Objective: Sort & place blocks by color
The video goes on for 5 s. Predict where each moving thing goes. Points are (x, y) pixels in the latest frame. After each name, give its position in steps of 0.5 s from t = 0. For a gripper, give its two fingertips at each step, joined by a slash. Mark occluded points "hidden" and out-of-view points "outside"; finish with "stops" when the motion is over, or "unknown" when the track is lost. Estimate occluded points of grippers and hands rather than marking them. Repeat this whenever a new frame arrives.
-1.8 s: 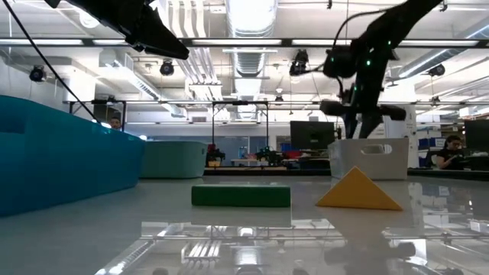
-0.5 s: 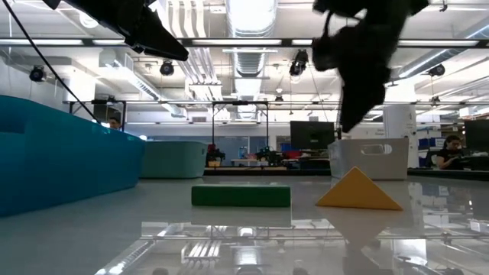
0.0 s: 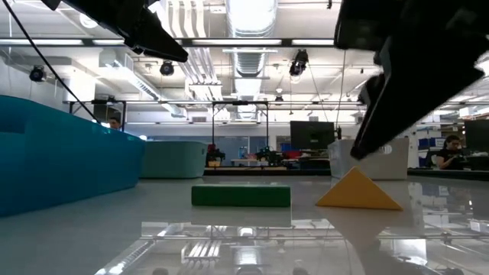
yellow triangular block: (358, 193) (343, 193) (327, 121) (258, 92) (211, 102) (198, 132) hidden hidden hidden hidden hidden
robot's left gripper: (185, 60)/(186, 57) (185, 60)/(186, 57) (185, 59)/(186, 57) (185, 35)/(190, 39) (165, 25)/(172, 27) (166, 28)/(173, 31) (167, 33)/(174, 36) (178, 48)/(185, 48) (212, 50)/(211, 43) (229, 67)/(222, 58) (256, 105)/(248, 101)
robot's right gripper: (365, 147)/(357, 154) (351, 198)/(348, 199) (336, 123)/(337, 126) (257, 92)/(260, 94) (212, 99)/(215, 100) (199, 128)/(203, 129) (198, 111)/(203, 115) (233, 76)/(234, 84) (271, 57)/(270, 66) (300, 51)/(295, 64) (322, 25)/(313, 40)

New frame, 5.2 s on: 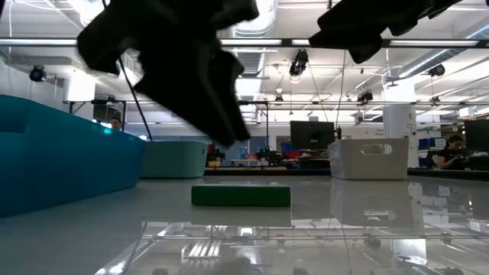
green rectangular block: (241, 196) (241, 196) (241, 196) (262, 145) hidden hidden hidden hidden hidden (361, 125) hidden
robot's left gripper: (243, 133)/(230, 136) (224, 170)/(206, 181) (237, 192)/(221, 204) (247, 169)/(242, 175) outside outside outside outside outside stops
robot's right gripper: (319, 23)/(311, 39) (318, 21)/(311, 37) (319, 22)/(312, 39) (331, 27)/(322, 41) outside outside outside outside (322, 69)/(327, 68) (352, 123)/(361, 123) (328, 105)/(340, 111)

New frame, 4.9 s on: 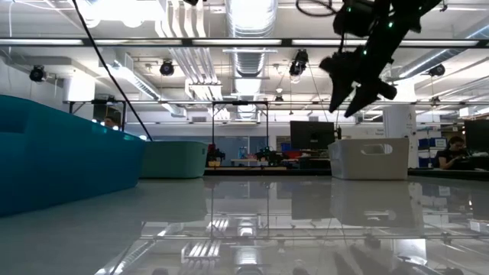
natural wooden block: hidden hidden hidden hidden hidden (347, 53) hidden hidden hidden hidden (193, 35)
robot's left gripper: outside outside outside outside outside outside outside outside outside outside (219, 41)/(216, 36)
robot's right gripper: (333, 111)/(346, 114) (427, 100)/(437, 114) outside outside outside (361, 63)/(362, 69) outside outside outside outside outside

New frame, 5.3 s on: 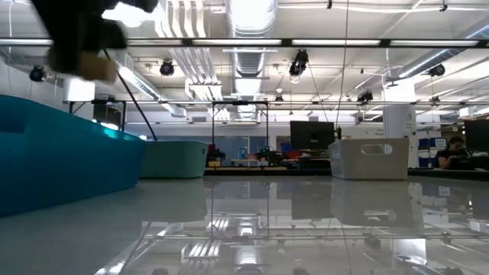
yellow rectangular block: hidden hidden hidden hidden hidden (424, 96) hidden hidden hidden (252, 22) (187, 105)
robot's left gripper: (92, 74)/(82, 66) outside (75, 87)/(48, 65) (156, 54)/(130, 29) (156, 54)/(131, 29) (183, 32)/outside outside outside outside outside (190, 105)/(190, 106)
robot's right gripper: outside outside outside/(330, 24) outside outside outside outside outside outside outside (297, 5)/(302, 11)

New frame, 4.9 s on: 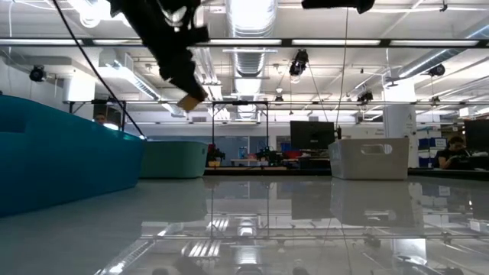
yellow rectangular block: (192, 99) (167, 130) hidden hidden hidden hidden hidden hidden hidden hidden hidden
robot's left gripper: (204, 98)/(204, 98) (173, 129)/(174, 130) (157, 142)/(157, 144) (179, 102)/(180, 102) (164, 51)/(163, 50) (154, 53)/(154, 53) (152, 58)/(152, 58) (152, 68)/(152, 68) (156, 91)/(156, 91) (155, 121)/(155, 121) (149, 149)/(149, 149)
robot's right gripper: outside/(303, 3) (292, 52)/(298, 52) (290, 71)/(295, 73) (289, 84)/(290, 87) (313, 78)/(312, 80) (356, 61)/(355, 62) (378, 53)/(377, 53) (384, 36)/(383, 36) (384, 50)/(382, 51) (385, 78)/(383, 79) (385, 78)/(383, 79)

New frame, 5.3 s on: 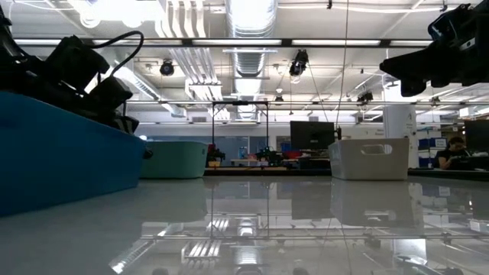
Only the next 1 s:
robot's left gripper: (146, 160)/(146, 160) (153, 151)/(153, 151) (154, 150)/(154, 150)

